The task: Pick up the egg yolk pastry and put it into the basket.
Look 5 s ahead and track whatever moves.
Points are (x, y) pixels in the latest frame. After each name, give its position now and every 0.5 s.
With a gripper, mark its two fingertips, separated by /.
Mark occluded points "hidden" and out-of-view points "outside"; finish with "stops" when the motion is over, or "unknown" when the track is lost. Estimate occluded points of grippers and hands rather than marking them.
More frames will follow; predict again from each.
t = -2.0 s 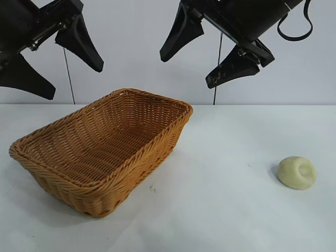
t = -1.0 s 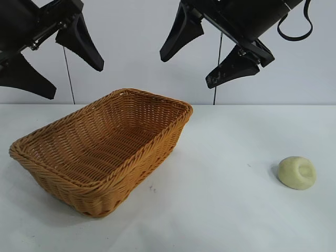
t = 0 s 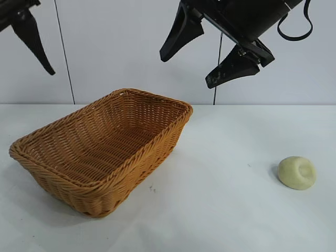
wicker basket: (102, 150) (102, 150) (102, 150) (102, 150) (119, 157) (132, 149) (150, 149) (154, 157) stops
left gripper: (0, 104)/(53, 74) (1, 151)/(47, 114) (7, 185)/(62, 143) (27, 200)/(61, 171) (37, 187)/(47, 176) (43, 151)/(57, 149) (64, 137)/(78, 140) (70, 144)/(86, 148) (61, 136)/(94, 135) (43, 109)/(92, 102) (16, 87)/(60, 84)

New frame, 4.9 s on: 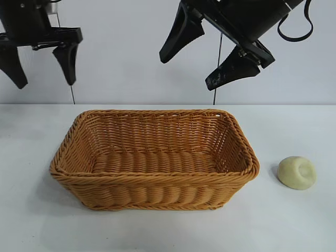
pale yellow egg yolk pastry: (297, 173) (297, 173) (297, 173) (297, 173) (297, 173) (297, 173) (297, 173) (297, 173) (297, 173) (296, 172) (294, 120)
left gripper: (22, 88)/(71, 85) (0, 86)/(23, 83) outside outside outside outside outside outside outside outside outside
right gripper: (163, 61)/(208, 87) (163, 61)/(208, 87) (163, 61)/(208, 87) (163, 61)/(208, 87) (163, 61)/(208, 87) (163, 61)/(208, 87) (219, 79)/(269, 89) (260, 113)/(312, 114) (267, 160)/(319, 158) (283, 175)/(308, 168) (290, 122)/(304, 113)

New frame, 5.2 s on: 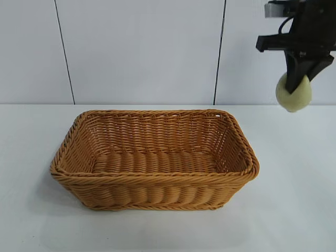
pale yellow egg yolk pastry: (293, 92) (249, 82) (183, 105) (148, 141) (147, 150) (147, 156) (148, 159) stops
right gripper: (290, 93)/(304, 84) (245, 82)/(260, 73) (180, 107)/(192, 98) (144, 141)/(157, 135) (175, 119)/(202, 114) (217, 88)/(259, 84) (259, 71)/(307, 68) (294, 76)/(335, 74) (304, 88)/(335, 87) outside outside

